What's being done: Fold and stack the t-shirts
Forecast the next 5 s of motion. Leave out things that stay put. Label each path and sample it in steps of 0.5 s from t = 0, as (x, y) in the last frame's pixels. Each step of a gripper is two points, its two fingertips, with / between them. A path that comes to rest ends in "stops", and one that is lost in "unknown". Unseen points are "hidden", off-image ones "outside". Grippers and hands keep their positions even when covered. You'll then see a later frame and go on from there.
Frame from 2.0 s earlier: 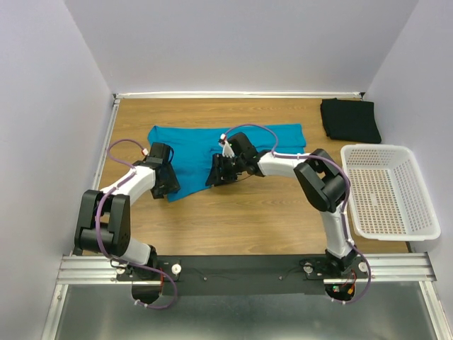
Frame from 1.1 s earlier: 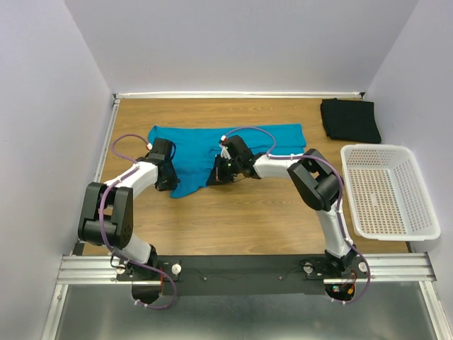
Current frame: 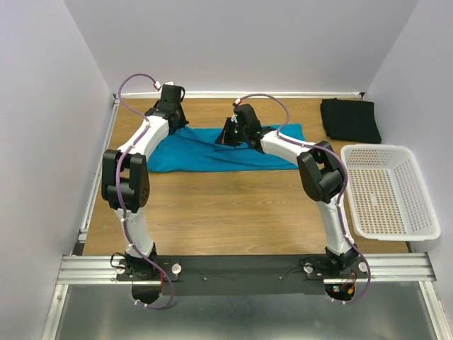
robot's left gripper: (180, 124)/(180, 124) (183, 123)/(183, 123) (183, 128)/(183, 128) (181, 135)/(181, 135) (178, 136)/(178, 136) (175, 129)/(175, 129) (172, 136)/(174, 135) (161, 138)/(174, 135) (149, 161)/(154, 158) (148, 167)/(151, 164) (146, 168)/(150, 166)
robot's right gripper: (215, 142)/(215, 142) (216, 144)/(216, 144) (219, 143)/(219, 143) (219, 142)/(219, 142) (219, 145)/(219, 145) (216, 144)/(216, 144) (214, 148)/(214, 148) (216, 148)/(224, 149) (252, 152)/(263, 151) (248, 162)/(254, 162) (237, 165)/(243, 165)

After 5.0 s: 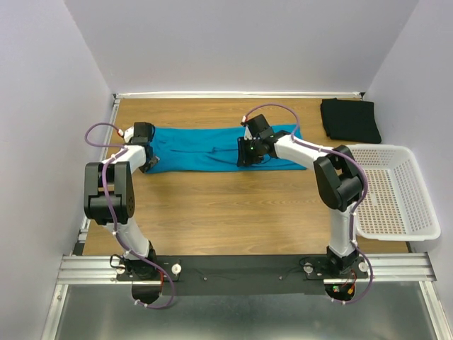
robot's right gripper: (237, 165)/(243, 165) (239, 168)/(247, 165) (244, 166)/(248, 164) (245, 165)/(246, 164) (249, 152)/(249, 152) (250, 148)/(256, 143) (269, 151)/(286, 145) (274, 164)/(291, 155) (278, 161)/(294, 151) (280, 159)/(297, 150) (283, 152)/(299, 144)

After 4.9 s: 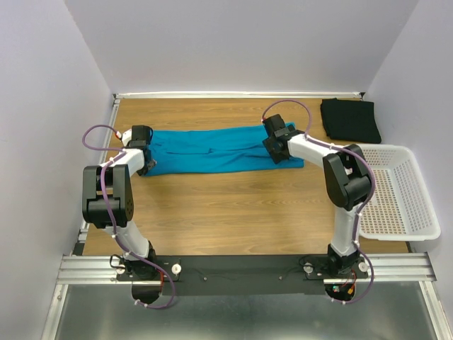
teal t-shirt: (224, 149) (224, 149) (223, 151) (221, 155) (222, 158) (224, 161) (226, 163) (228, 168) (217, 171) stops
robot's left gripper: (143, 171)/(147, 169) (143, 171)/(147, 169) (143, 171)/(147, 169) (142, 172)/(147, 169) (135, 172)/(140, 167) (150, 149)/(165, 139) (177, 163)/(188, 156) (182, 150)/(193, 145) (188, 129)/(199, 126) (188, 119)/(203, 116) (193, 108)/(206, 103)
robot's right gripper: (283, 157)/(299, 148) (291, 139)/(308, 131) (292, 138)/(297, 137) (292, 163)/(295, 164) (295, 178)/(301, 180) (272, 160)/(287, 159) (270, 168)/(285, 165) (262, 194)/(277, 190) (220, 223)/(232, 214) (214, 218)/(228, 210) (228, 210)/(244, 200)

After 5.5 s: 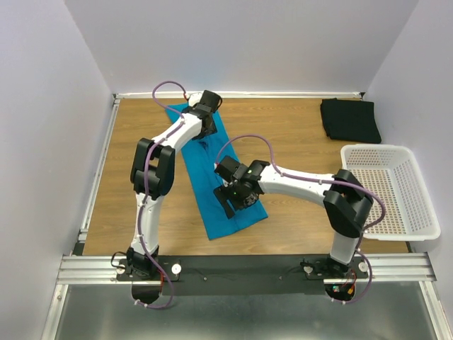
teal t-shirt: (214, 169) (213, 164) (210, 157) (210, 157) (210, 157) (210, 157) (210, 157) (210, 157) (210, 158) (214, 166) (212, 158)
robot's left gripper: (196, 137)/(208, 133) (197, 132)/(207, 130) (189, 126)/(207, 121) (179, 157)/(198, 150) (184, 208)/(201, 202) (188, 215)/(205, 210) (191, 219)/(205, 215) (196, 223)/(204, 220) (205, 222)/(205, 222) (205, 236)/(205, 236) (202, 209)/(202, 209)
robot's right gripper: (228, 217)/(244, 207) (223, 215)/(238, 206) (235, 193)/(252, 187) (256, 197)/(266, 195) (253, 199)/(261, 198) (254, 202)/(259, 201) (256, 202)/(256, 202) (256, 202)/(256, 202) (255, 202)/(255, 202) (269, 220)/(269, 220) (257, 183)/(257, 183)

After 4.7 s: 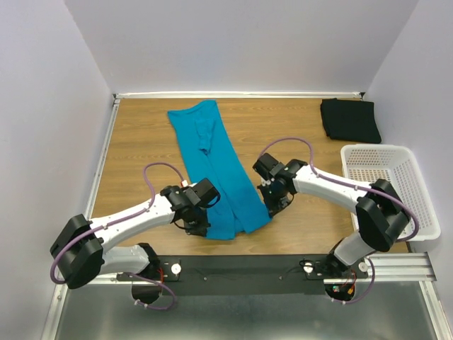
teal t-shirt: (216, 171) (211, 155) (210, 151) stops
robot's left gripper: (205, 234)/(205, 234) (193, 193)/(193, 193) (185, 173)/(185, 173) (185, 172)/(185, 172) (184, 170)/(186, 170) (177, 163)/(192, 156) (201, 182)/(208, 180) (202, 189)/(209, 187) stops
robot's right gripper: (271, 214)/(271, 214) (252, 170)/(252, 170) (243, 153)/(243, 153) (239, 154)/(239, 154) (239, 154)/(242, 153) (229, 154)/(239, 152) (216, 160)/(233, 161) (213, 160)/(229, 165) (211, 159)/(227, 166) (205, 151)/(220, 158) (206, 133)/(222, 139)

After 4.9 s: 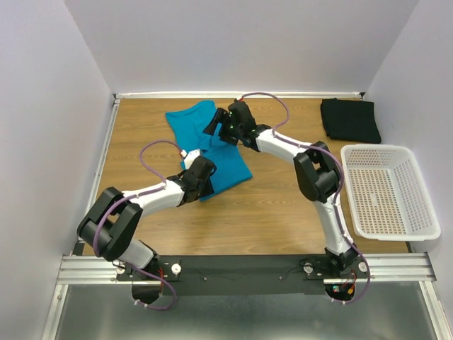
teal t-shirt: (208, 149) (208, 152) (211, 154) (221, 159) stops
robot's left gripper: (204, 191)/(211, 189) (203, 193)/(209, 191) (203, 200)/(208, 198) (194, 205)/(207, 202) (191, 208)/(208, 203) (207, 200)/(213, 198) (206, 208)/(210, 207) (201, 209)/(208, 206) (192, 206)/(208, 201) stops
robot's right gripper: (204, 132)/(219, 139) (229, 161)/(238, 163) (246, 187)/(248, 187) (255, 193)/(259, 194) (261, 190)/(271, 190) (245, 192)/(248, 192) (233, 207)/(234, 207) (241, 206)/(242, 206) (254, 187)/(261, 187) (257, 200)/(265, 199) (258, 200)/(261, 200)

